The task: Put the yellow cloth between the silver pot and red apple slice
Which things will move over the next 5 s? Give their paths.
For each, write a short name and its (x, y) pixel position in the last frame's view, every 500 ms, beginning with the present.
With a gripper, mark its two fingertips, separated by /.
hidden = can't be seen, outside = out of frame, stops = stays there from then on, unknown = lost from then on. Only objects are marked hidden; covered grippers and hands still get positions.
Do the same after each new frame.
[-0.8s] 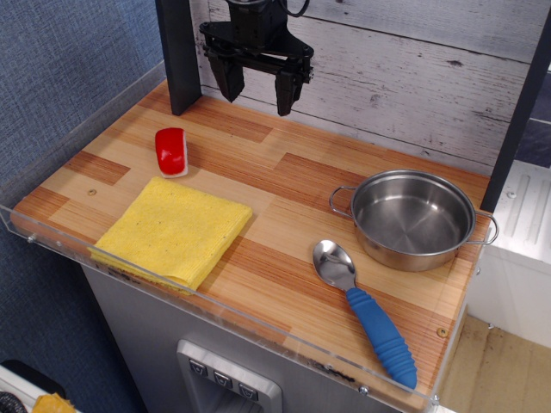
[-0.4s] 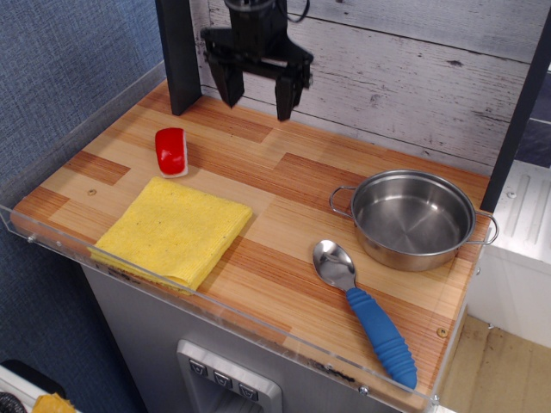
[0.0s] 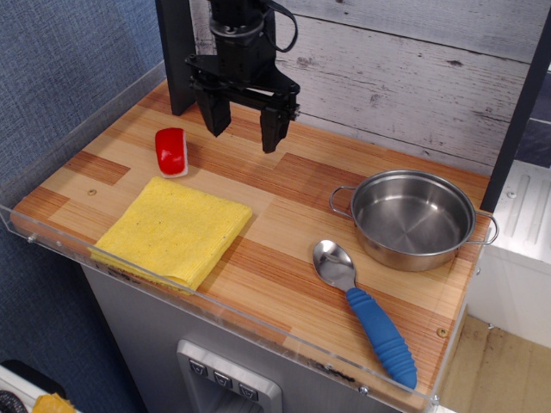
yellow folded cloth: (173, 233) (173, 233) (173, 233) (173, 233) (190, 235) (217, 228) (240, 208) (253, 187) (265, 169) (270, 162) (270, 162)
black robot gripper: (216, 136)/(269, 152) (170, 190)/(220, 210) (151, 214)/(199, 237) (148, 225)/(194, 248) (167, 226)/(212, 248) (195, 218)/(239, 240) (219, 200)/(263, 222) (232, 180)/(274, 201) (245, 163)/(286, 182) (246, 144)/(288, 162) (238, 104)/(286, 122)

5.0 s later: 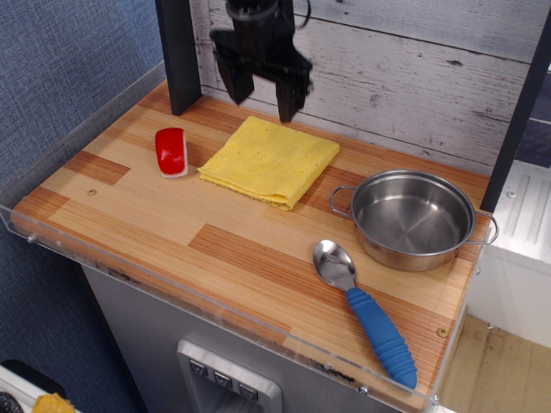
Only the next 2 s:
black robot gripper: (238, 104)/(286, 122) (231, 101)/(283, 121) (218, 154)/(276, 176) (212, 220)/(276, 250) (209, 259)/(276, 293)

